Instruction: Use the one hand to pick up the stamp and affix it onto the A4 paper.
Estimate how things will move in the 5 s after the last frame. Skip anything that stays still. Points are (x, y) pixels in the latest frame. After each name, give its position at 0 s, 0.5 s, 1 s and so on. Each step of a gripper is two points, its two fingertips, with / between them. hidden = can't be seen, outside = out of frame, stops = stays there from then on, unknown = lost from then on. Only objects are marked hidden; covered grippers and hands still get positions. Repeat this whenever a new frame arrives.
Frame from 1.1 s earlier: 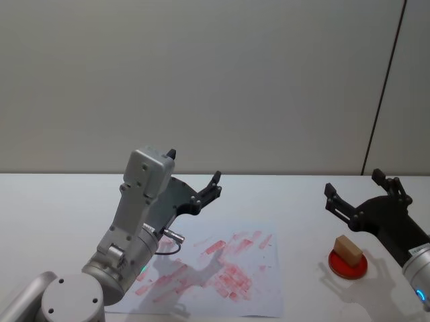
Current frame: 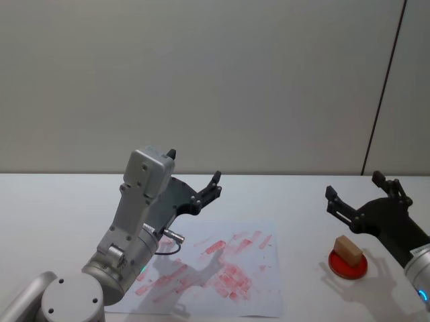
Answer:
wooden block stamp: (348, 250) (348, 250) (348, 250) (348, 250) (348, 250) (348, 250) (348, 250) (342, 245) (326, 233) (311, 220) (288, 230)
robot's right gripper: (326, 198)/(368, 183) (329, 216)/(368, 200) (331, 231)/(369, 214) (328, 237)/(364, 220) (326, 245)/(362, 228) (327, 253)/(362, 236) (332, 257)/(360, 244) (344, 258)/(356, 252) (342, 247)/(350, 243) (310, 229)/(317, 224) (278, 233)/(285, 228)

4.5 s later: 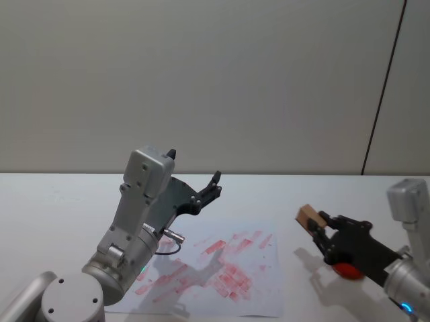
wooden block stamp: (311, 220) (288, 230) (265, 240) (254, 251) (253, 257) (252, 257) (264, 239) (289, 217) (312, 224) (335, 231) (350, 238)
robot's right gripper: (310, 229)/(317, 224) (278, 233)/(285, 228) (258, 247)/(264, 242) (253, 261)/(259, 255) (252, 267)/(259, 262) (251, 270)/(258, 264) (258, 248)/(265, 242) (293, 216)/(301, 211) (326, 218)/(334, 214) (340, 235)/(348, 231) (347, 247)/(355, 243)

